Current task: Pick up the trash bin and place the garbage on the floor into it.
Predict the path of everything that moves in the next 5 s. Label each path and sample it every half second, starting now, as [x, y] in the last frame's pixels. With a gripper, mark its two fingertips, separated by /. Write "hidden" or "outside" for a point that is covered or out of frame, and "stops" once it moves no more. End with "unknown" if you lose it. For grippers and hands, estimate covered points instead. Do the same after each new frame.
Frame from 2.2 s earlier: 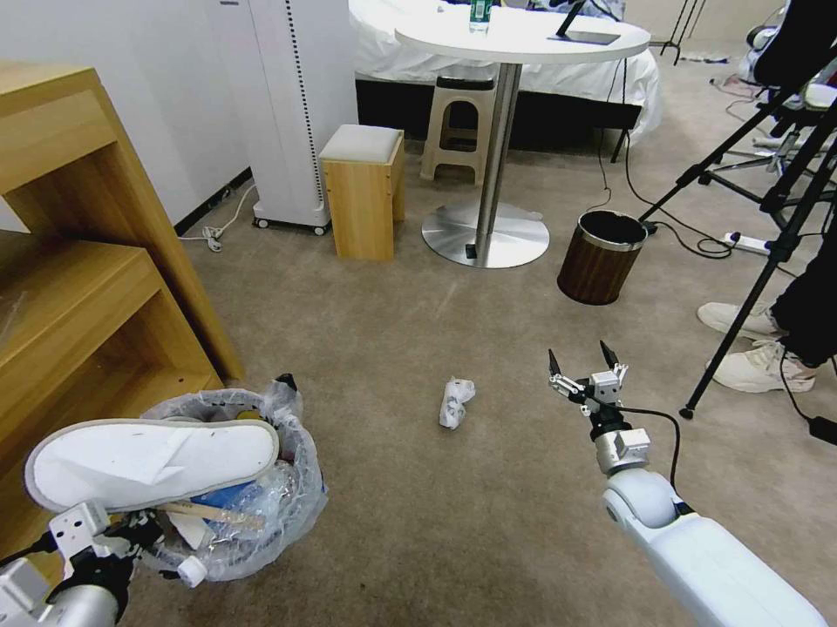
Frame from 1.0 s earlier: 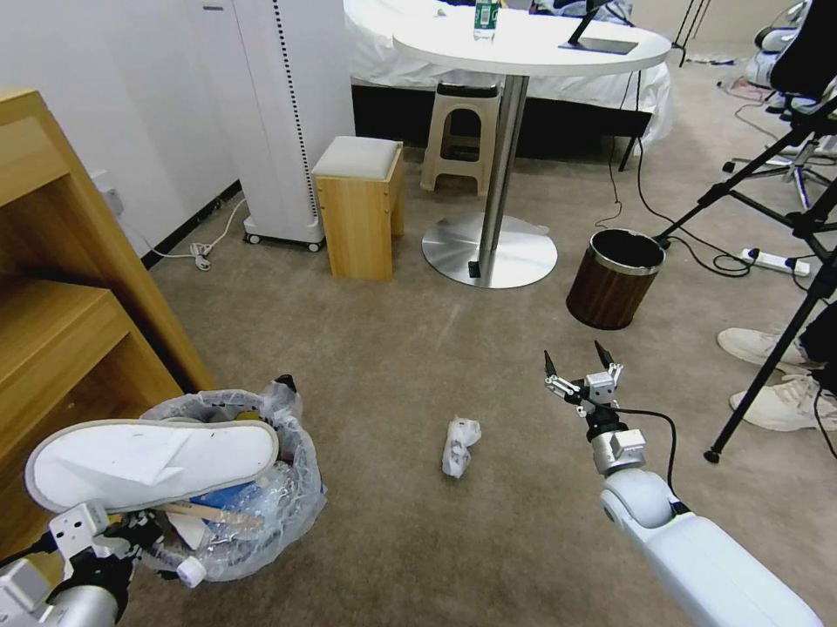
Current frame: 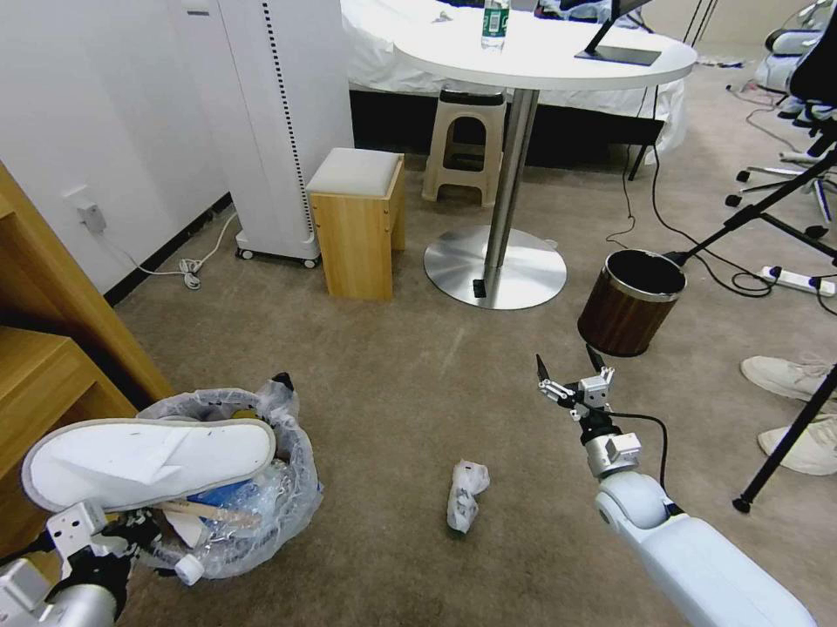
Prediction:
trash bin with plastic liner: [221, 479] [216, 472] [209, 464] [214, 472] [217, 474] [213, 469] [216, 467] [219, 465] [222, 461] [225, 455] [225, 463]
white slipper: [145, 462] [140, 456] [129, 451] [136, 458] [140, 461] [133, 456] [135, 453] [137, 450] [138, 447] [138, 442] [142, 448]
robot's left gripper: [152, 495]/[152, 494] [147, 487]/[147, 487] [140, 482]/[140, 482] [143, 487]/[143, 486] [147, 491]/[147, 491] [142, 486]/[142, 485] [144, 483]/[144, 482] [146, 482]/[146, 481] [150, 474]/[150, 474] stops
robot's right gripper: [586, 347]/[537, 358] [579, 353]/[532, 369] [559, 401]/[523, 430] [563, 455]/[532, 489] [552, 481]/[523, 517] [510, 485]/[483, 520] [498, 508]/[473, 544] [479, 505]/[455, 541] [471, 502]/[448, 537] [456, 499]/[438, 528] [456, 502]/[450, 510]

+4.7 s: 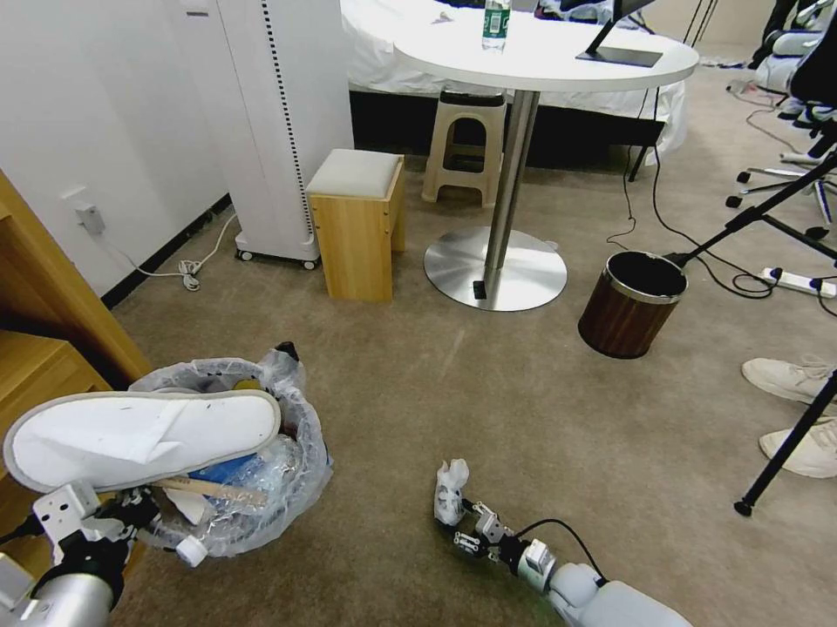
trash bin with plastic liner: [226, 453] [225, 470] [224, 486] [227, 487] [228, 481] [228, 477] [228, 477] [229, 478] stops
crumpled white wrapper: [450, 491] [468, 477] [485, 464] [500, 429] [496, 379] [458, 351] [390, 355] [326, 390] [286, 435] [262, 449] [245, 451]
white slipper: [139, 440] [144, 454] [149, 468] [152, 468] [154, 463] [153, 460] [154, 461] [156, 462] stops
robot's left gripper: [152, 469]/[152, 468] [149, 482]/[149, 482] [154, 500]/[154, 500] [158, 499]/[158, 499] [160, 493]/[160, 493] [159, 488]/[159, 488] [161, 492]/[162, 492] [162, 492]/[162, 492] [163, 492]/[163, 492] stops
robot's right gripper: [453, 500]/[439, 521] [463, 505]/[463, 506] [478, 483]/[478, 483] [493, 442]/[493, 442] [484, 398]/[484, 398] [458, 369]/[457, 370] [379, 375]/[379, 375] [318, 423]/[317, 423] [286, 477]/[285, 478] [254, 488]/[254, 488] [218, 493]/[218, 493]

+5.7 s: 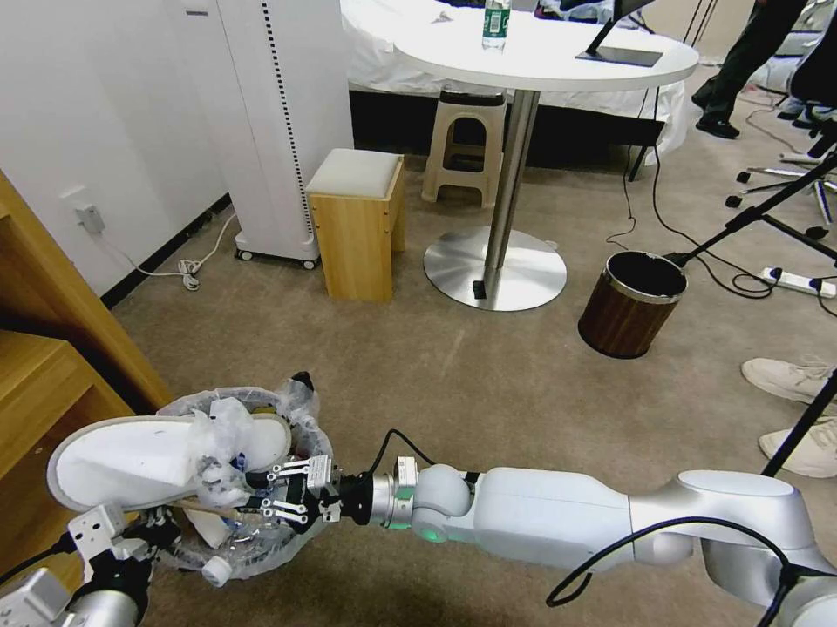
trash bin with plastic liner: [242, 479] [241, 483] [238, 498] [237, 497] [238, 502] [237, 508] [235, 515] [232, 520] [226, 522] [217, 526] [212, 527]
crumpled white wrapper: [222, 453] [241, 451] [265, 443] [264, 444] [266, 448] [265, 452] [262, 455] [259, 458] [253, 464] [242, 470] [232, 473]
white slipper: [166, 460] [165, 468] [162, 479] [160, 479] [161, 485] [159, 490] [154, 493] [151, 497] [155, 502] [151, 510] [148, 515]
robot's left gripper: [172, 491]/[173, 491] [172, 499]/[172, 499] [171, 514]/[172, 514] [171, 514]/[172, 514] [173, 515]/[174, 515] [171, 532]/[172, 532] [163, 532]/[164, 531] [160, 546]/[160, 546] [160, 544]/[161, 544] [151, 554]/[152, 554] [152, 559]/[153, 559]
robot's right gripper: [225, 484]/[219, 504] [246, 457]/[231, 522] [279, 443]/[261, 521] [285, 444]/[266, 523] [286, 445]/[267, 525] [299, 419]/[277, 497] [372, 366]/[347, 428] [446, 355]/[419, 411] [471, 376]/[444, 431] [476, 380]/[449, 434] [480, 381]/[453, 434]

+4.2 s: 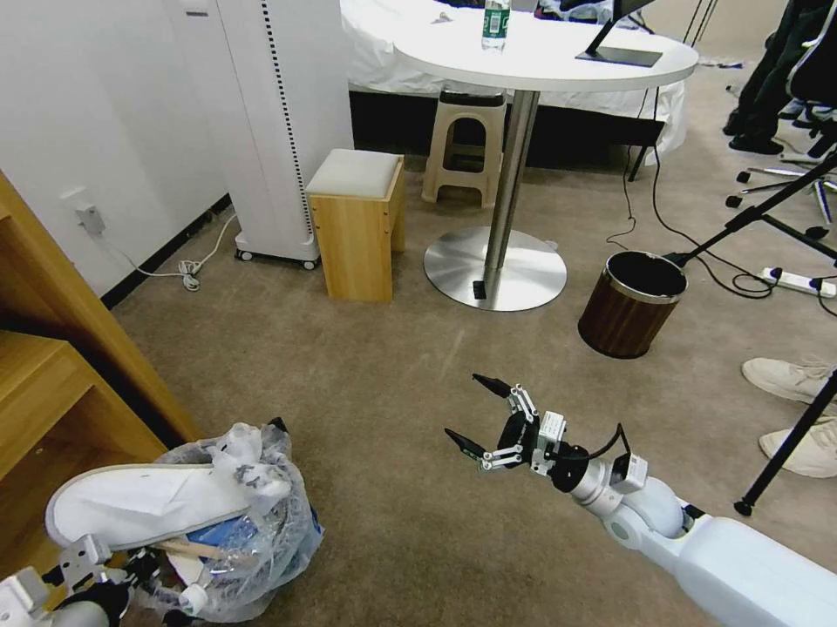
trash bin with plastic liner: [224, 522] [213, 528] [211, 526] [209, 520] stops
crumpled white wrapper: [251, 466] [235, 473] [230, 473] [221, 462] [229, 460] stops
white slipper: [157, 504] [148, 513] [148, 516] [141, 507] [151, 496] [162, 474] stops
robot's left gripper: [159, 548]/[160, 548] [152, 557]/[152, 557] [150, 558]/[150, 558] [149, 553]/[149, 553] [129, 549]/[152, 531] [106, 557]/[160, 516] [99, 554]/[161, 509] [94, 551]/[159, 506] [65, 515]/[139, 476] [43, 473]/[125, 442] [38, 446]/[125, 424]
robot's right gripper: [476, 379]/[449, 434] [477, 381]/[449, 435] [480, 382]/[453, 435] [482, 384]/[456, 438] [471, 387]/[445, 443] [470, 386]/[444, 443] [470, 383]/[443, 443] [472, 381]/[445, 443] [508, 337]/[473, 388] [611, 261]/[560, 284] [678, 253]/[619, 256]

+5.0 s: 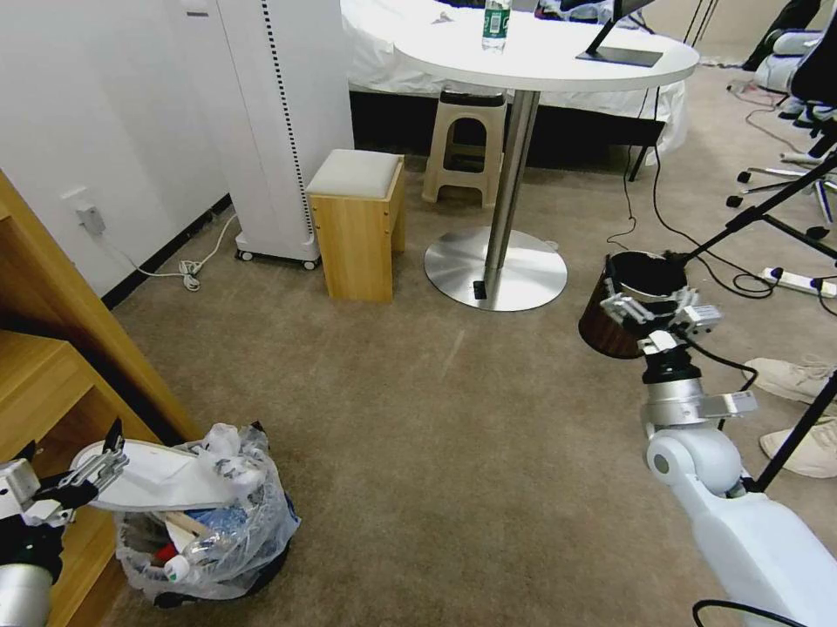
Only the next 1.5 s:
robot's left gripper: [38, 446]/[125, 424] [19, 419]/[117, 399] [15, 418]/[116, 396] [31, 413]/[131, 395]
robot's right gripper: [678, 253]/[619, 256] [730, 265]/[662, 261] [734, 295]/[666, 288] [754, 301]/[685, 286]

